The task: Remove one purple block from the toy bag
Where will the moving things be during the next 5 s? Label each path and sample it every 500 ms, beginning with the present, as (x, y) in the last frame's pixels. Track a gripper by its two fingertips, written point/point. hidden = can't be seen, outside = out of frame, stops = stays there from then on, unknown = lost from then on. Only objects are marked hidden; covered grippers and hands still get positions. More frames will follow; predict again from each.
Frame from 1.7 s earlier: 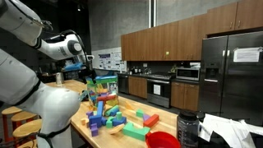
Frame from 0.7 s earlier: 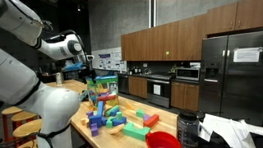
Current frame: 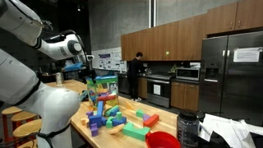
gripper: (95, 84)/(87, 84) (95, 84)/(87, 84) (95, 84)/(87, 84) (97, 77)/(87, 78) (98, 58)/(88, 59) (99, 57)/(90, 58) (94, 64)/(84, 64) (95, 72)/(86, 72) (96, 76)/(89, 78) (94, 77)/(88, 80) (91, 79)/(86, 81)

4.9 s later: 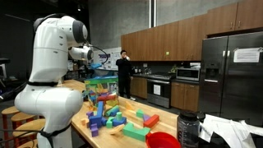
gripper: (92, 78)/(86, 81) (91, 79)/(86, 81) (94, 79)/(89, 82) (95, 81)/(91, 84) (95, 85)/(91, 88) (95, 85)/(91, 88) (97, 85)/(93, 88) (97, 88)/(95, 92) (97, 91)/(94, 95) (93, 95)/(89, 98) (93, 94)/(88, 97)

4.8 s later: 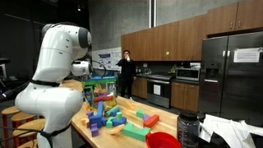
purple block: (96, 94) (94, 94) (93, 94) (91, 94) stops
clear toy bag with green rim: (99, 92) (98, 93) (97, 93) (95, 94) stops
gripper: (93, 95)/(89, 98) (92, 92)/(87, 95) (90, 92)/(84, 95) (88, 95)/(81, 98) (85, 97)/(81, 98) (86, 96)/(82, 98) (92, 89)/(88, 90) (99, 77)/(96, 79) (100, 75)/(96, 77) (99, 75)/(94, 78) (97, 77)/(91, 80)

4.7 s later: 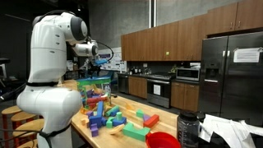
purple block: (90, 94) (90, 94) (90, 94) (90, 94) (90, 94) (90, 94) (91, 91) (93, 83) (96, 76) (102, 73) (103, 74)
gripper: (98, 76)/(92, 78) (96, 79)/(90, 81) (94, 84)/(88, 86) (93, 87)/(86, 89) (92, 89)/(86, 92) (92, 92)/(89, 94) (92, 92)/(90, 94) (95, 85)/(92, 86) (99, 76)/(96, 76) (105, 72)/(102, 73) (106, 73)/(102, 73)

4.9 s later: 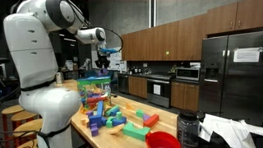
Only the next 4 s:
purple block: (102, 72) (104, 81) (105, 90) (98, 93) (88, 97) (88, 98) (89, 97) (91, 102) (97, 107)
gripper: (106, 73)/(103, 73) (104, 80)/(100, 80) (109, 90)/(104, 93) (103, 91)/(99, 95) (93, 96)/(88, 99) (91, 99)/(87, 102) (93, 97)/(89, 101) (94, 96)/(90, 100) (94, 94)/(87, 102)

